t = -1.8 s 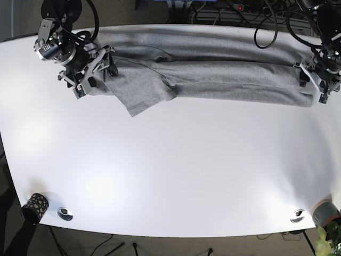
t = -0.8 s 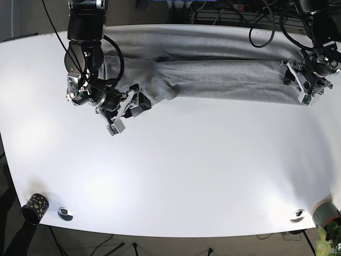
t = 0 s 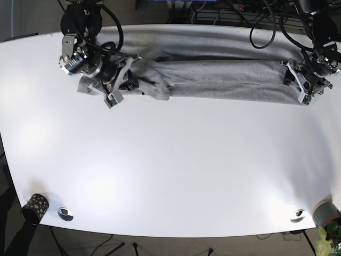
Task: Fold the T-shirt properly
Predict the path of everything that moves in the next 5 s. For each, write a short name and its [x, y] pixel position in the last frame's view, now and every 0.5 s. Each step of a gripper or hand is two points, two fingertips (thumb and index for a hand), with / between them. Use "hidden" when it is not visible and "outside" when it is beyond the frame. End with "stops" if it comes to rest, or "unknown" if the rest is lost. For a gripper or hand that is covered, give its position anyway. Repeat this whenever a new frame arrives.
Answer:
grey T-shirt with black lettering: [195, 66] [195, 66] [196, 69] [197, 71] [195, 99] [191, 110] [189, 110] [190, 110] [190, 109] [179, 110] [169, 110]
robot's left gripper: [302, 92]/[287, 85] [302, 93]/[287, 85] [301, 108]/[285, 100] [296, 80]/[281, 73] [295, 112]/[281, 108] [325, 118]/[307, 119] [312, 112]/[295, 115] [300, 113]/[295, 114] [302, 117]/[300, 117] [237, 125]/[235, 124] [212, 123]/[208, 122]
robot's right gripper: [134, 89]/[134, 89] [115, 70]/[105, 73] [123, 67]/[105, 72] [131, 71]/[115, 75] [126, 110]/[111, 113] [121, 113]/[105, 116] [122, 111]/[107, 114] [122, 112]/[106, 114] stops

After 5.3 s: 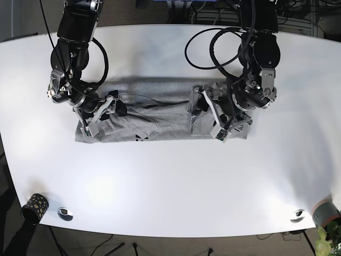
grey T-shirt with black lettering: [163, 110] [163, 110] [163, 110] [163, 110] [163, 110] [159, 113] [153, 112] [156, 111] [160, 111] [163, 111] [167, 113]
robot's left gripper: [215, 126]/[196, 115] [226, 135]/[208, 123] [264, 126]/[246, 118] [266, 114]/[251, 111] [256, 118]/[240, 113] [247, 111]/[232, 105] [223, 110]/[208, 105] [199, 107]/[185, 100] [199, 107]/[184, 100] [198, 107]/[184, 100] [210, 122]/[195, 112]
robot's right gripper: [122, 115]/[106, 118] [99, 142]/[83, 143] [64, 131]/[55, 125] [83, 114]/[74, 108] [107, 118]/[97, 113] [91, 121]/[90, 120] [98, 123]/[96, 123] [145, 121]/[143, 123] [170, 120]/[168, 121] [188, 116]/[168, 132] [167, 124]/[146, 139]

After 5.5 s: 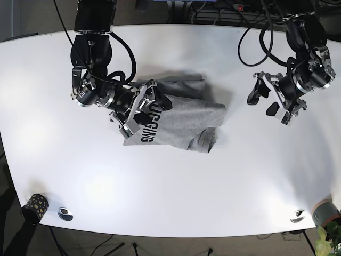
grey T-shirt with black lettering: [170, 114] [170, 114] [170, 114] [169, 115] [166, 115] [167, 111] [168, 107] [168, 106] [168, 106] [168, 106] [163, 104]
navy T-shirt with white lettering: hidden hidden hidden [14, 243] [13, 244] [13, 245] [12, 246] [11, 245] [10, 240] [8, 240] [5, 246]
robot's left gripper: [268, 115]/[251, 105] [299, 116]/[282, 108] [323, 109]/[306, 103] [321, 104]/[304, 98] [320, 104]/[303, 98] [318, 103]/[300, 97] [318, 114]/[301, 108] [284, 136]/[266, 126] [212, 134]/[196, 119] [198, 116]/[183, 101] [189, 100]/[176, 86]
robot's right gripper: [166, 109]/[148, 121] [199, 91]/[184, 109] [221, 103]/[208, 124] [213, 108]/[207, 116] [208, 119]/[208, 119] [207, 100]/[206, 101] [198, 82]/[197, 83] [196, 87]/[184, 100] [136, 114]/[122, 121] [143, 101]/[137, 103] [122, 97]/[118, 98]

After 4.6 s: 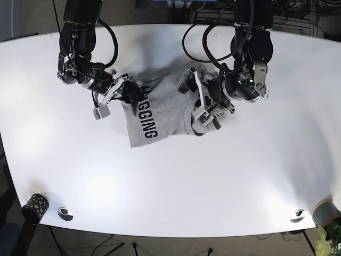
grey T-shirt with black lettering: [168, 106] [166, 106] [180, 114] [180, 114] [180, 114] [186, 117] [207, 116] [207, 116] [207, 116] [206, 120] [210, 120]
navy T-shirt with white lettering: [7, 240] [4, 246] hidden hidden hidden hidden hidden [3, 249] [4, 249] [5, 246] [4, 249]
robot's left gripper: [197, 107]/[182, 94] [190, 100]/[177, 86] [210, 128]/[198, 111] [209, 116]/[195, 99] [212, 94]/[198, 79] [230, 119]/[217, 106] [254, 149]/[241, 137] [237, 141]/[221, 126] [224, 108]/[208, 95] [221, 92]/[207, 81] [251, 96]/[236, 85]
robot's right gripper: [140, 100]/[135, 101] [120, 96]/[115, 97] [114, 108]/[109, 110] [126, 144]/[120, 148] [136, 147]/[130, 150] [137, 132]/[131, 134] [166, 97]/[161, 102] [186, 108]/[179, 113] [191, 108]/[185, 111] [183, 112]/[178, 114] [171, 118]/[165, 120]

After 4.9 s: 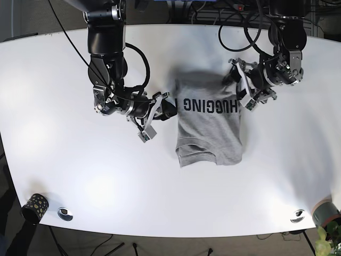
grey T-shirt with black lettering: [209, 121] [212, 118] [213, 120] [229, 124] [298, 126] [333, 108] [337, 97] hidden [337, 96] stops
navy T-shirt with white lettering: [4, 249] hidden hidden [6, 248] [13, 244] [14, 247] [16, 252] [32, 251] [128, 252] [164, 142] [175, 112]
robot's left gripper: [243, 94]/[228, 83] [244, 127]/[225, 118] [230, 146]/[202, 137] [241, 133]/[217, 125] [314, 126]/[292, 122] outside/[332, 103] outside/[331, 102] [316, 135]/[297, 131] [269, 122]/[247, 116] [256, 69]/[233, 63] [252, 12]/[229, 6]
robot's right gripper: [172, 115]/[166, 117] [161, 127]/[156, 131] [145, 129]/[139, 133] [142, 128]/[136, 131] [143, 128]/[137, 131] [149, 125]/[142, 129] [147, 123]/[141, 126] [134, 127]/[127, 131] [109, 118]/[102, 120] [97, 75]/[91, 77] [97, 21]/[90, 22]

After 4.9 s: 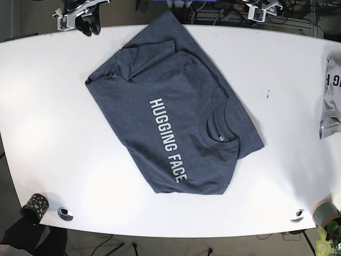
grey T-shirt with black lettering: [337, 96] [337, 96] [337, 96] [337, 96] [337, 96] [337, 96] [337, 96] [337, 96] [334, 105] [297, 168] [258, 230]
human hand: outside outside outside outside outside outside [284, 207]/[291, 200] [316, 144]/[326, 138] [316, 126]/[324, 119] [283, 192]/[289, 185] [253, 246]/[262, 238]
robot's left gripper: [252, 21]/[228, 14] outside [269, 11]/[247, 7] [270, 42]/[250, 38] [272, 67]/[252, 64] [278, 72]/[255, 69] [278, 70]/[255, 68] [278, 70]/[255, 67] [276, 67]/[254, 65] stops
robot's right gripper: [96, 32]/[89, 34] outside outside/[95, 1] [103, 34]/[96, 36] [128, 62]/[116, 68] [176, 64]/[160, 78] [200, 81]/[188, 97] [219, 100]/[207, 114] [224, 91]/[215, 107] [220, 97]/[218, 100] [217, 112]/[216, 113]

